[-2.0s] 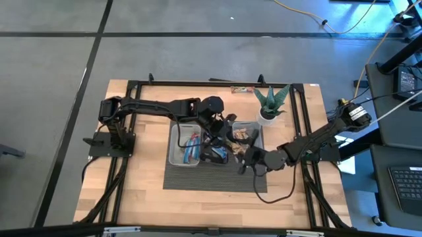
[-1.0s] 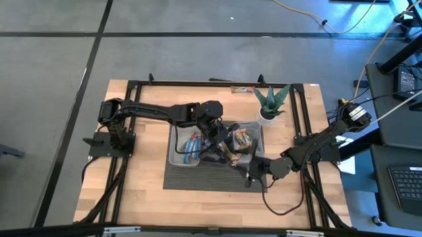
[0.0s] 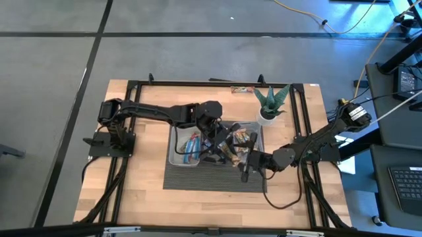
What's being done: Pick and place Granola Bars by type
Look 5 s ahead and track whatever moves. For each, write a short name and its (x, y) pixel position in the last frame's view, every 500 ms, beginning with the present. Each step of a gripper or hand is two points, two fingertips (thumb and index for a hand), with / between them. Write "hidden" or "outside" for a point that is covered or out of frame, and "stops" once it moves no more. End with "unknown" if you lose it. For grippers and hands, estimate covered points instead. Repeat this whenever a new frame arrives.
gold-wrapped granola bar: (228, 153) (228, 156) (231, 155) (234, 153) (240, 145) (243, 139) stops
robot's left gripper: (237, 158)/(233, 162) (237, 159)/(232, 162) (237, 157)/(233, 161) (237, 147)/(232, 153) (224, 129)/(220, 135) (224, 113)/(224, 119) (225, 117)/(225, 123) (225, 118)/(224, 124) (225, 118)/(224, 124) (219, 119)/(219, 125) (220, 119)/(220, 124)
robot's right gripper: (225, 158)/(228, 145) (225, 163)/(226, 152) (225, 161)/(226, 155) (225, 157)/(226, 152) (233, 145)/(235, 140) (246, 142)/(249, 138) (247, 144)/(249, 141) (247, 145)/(250, 142) (245, 146)/(250, 139) (241, 132)/(244, 122) (246, 82)/(249, 73)

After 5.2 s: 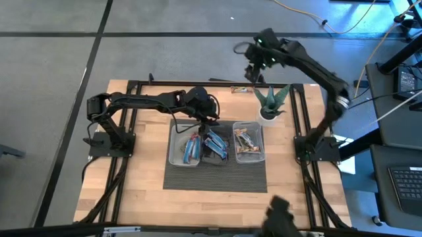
human hand: outside (272, 225)/(267, 216) (271, 220)/(271, 206) (269, 219)/(271, 203) (268, 219)/(270, 202) (268, 219)/(269, 201) (266, 215)/(267, 198) (264, 212)/(265, 198) (262, 210)/(264, 199) stops
robot's left gripper: (220, 119)/(220, 124) (217, 120)/(217, 126) (215, 122)/(214, 127) (214, 122)/(214, 128) (214, 122)/(213, 128) (214, 122)/(213, 128) (212, 118)/(212, 124) stops
robot's right gripper: (245, 71)/(249, 63) (238, 80)/(241, 74) (239, 90)/(240, 84) (237, 88)/(239, 82) (238, 90)/(239, 84) (240, 95)/(240, 86) stops

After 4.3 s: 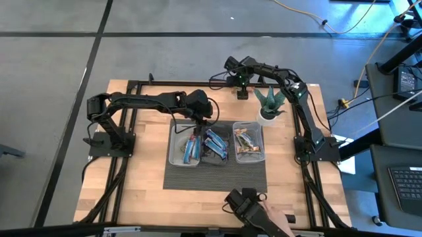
pink-ended granola bar: (242, 90) (242, 90) (242, 90) (242, 90) (241, 90) (238, 90) (235, 90) (223, 88) (206, 96) (202, 120) (192, 136)
human hand: (261, 209)/(263, 199) (260, 209)/(262, 199) (260, 208)/(260, 199) (259, 208)/(260, 199) (259, 209)/(260, 199) (258, 212)/(259, 203) (256, 215)/(258, 206) (256, 217)/(258, 208) outside outside outside
robot's left gripper: (211, 118)/(211, 124) (211, 118)/(211, 124) (210, 119)/(211, 125) (210, 119)/(210, 125) (210, 119)/(210, 125) (208, 118)/(208, 124) (205, 111)/(206, 117) (198, 106)/(198, 112) (195, 106)/(196, 113) (199, 125)/(197, 131) (195, 145)/(191, 151)
robot's right gripper: (242, 97)/(243, 86) (243, 96)/(243, 86) (240, 96)/(240, 86) (241, 99)/(240, 89) (242, 97)/(241, 89) (242, 95)/(242, 91) (241, 96)/(241, 92) (223, 92)/(223, 89) (204, 90)/(203, 86) (203, 128)/(199, 125) (188, 149)/(186, 145)

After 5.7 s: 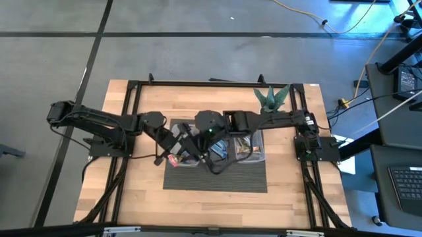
pink-ended granola bar: (179, 159) (178, 158) (178, 157) (178, 157) (181, 151) (185, 142) (188, 137) stops
robot's left gripper: (192, 156)/(187, 163) (191, 161)/(186, 167) (190, 162)/(184, 169) (190, 162)/(185, 168) (189, 163)/(186, 166) (195, 153)/(194, 156) (188, 133)/(188, 137) (190, 138)/(188, 140) (192, 139)/(191, 141) (193, 135)/(191, 140) (185, 118)/(185, 125)
robot's right gripper: (178, 163)/(175, 158) (178, 162)/(175, 157) (178, 162)/(176, 157) (178, 162)/(176, 157) (181, 163)/(178, 156) (207, 156)/(205, 144) (215, 158)/(213, 146) (223, 156)/(222, 145) (226, 157)/(225, 145) (226, 156)/(224, 145) (236, 152)/(233, 141)

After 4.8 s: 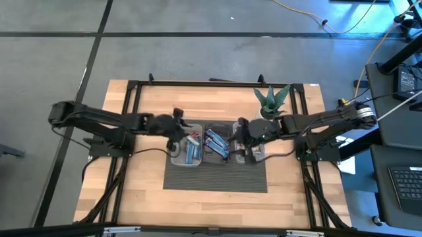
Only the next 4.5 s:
robot's left gripper: (192, 128)/(191, 134) (171, 117)/(172, 124) (165, 119)/(166, 125) stops
robot's right gripper: (228, 154)/(227, 142) (247, 145)/(247, 135) (256, 145)/(256, 136) (261, 146)/(260, 137) (262, 146)/(261, 135) (265, 144)/(264, 133) stops

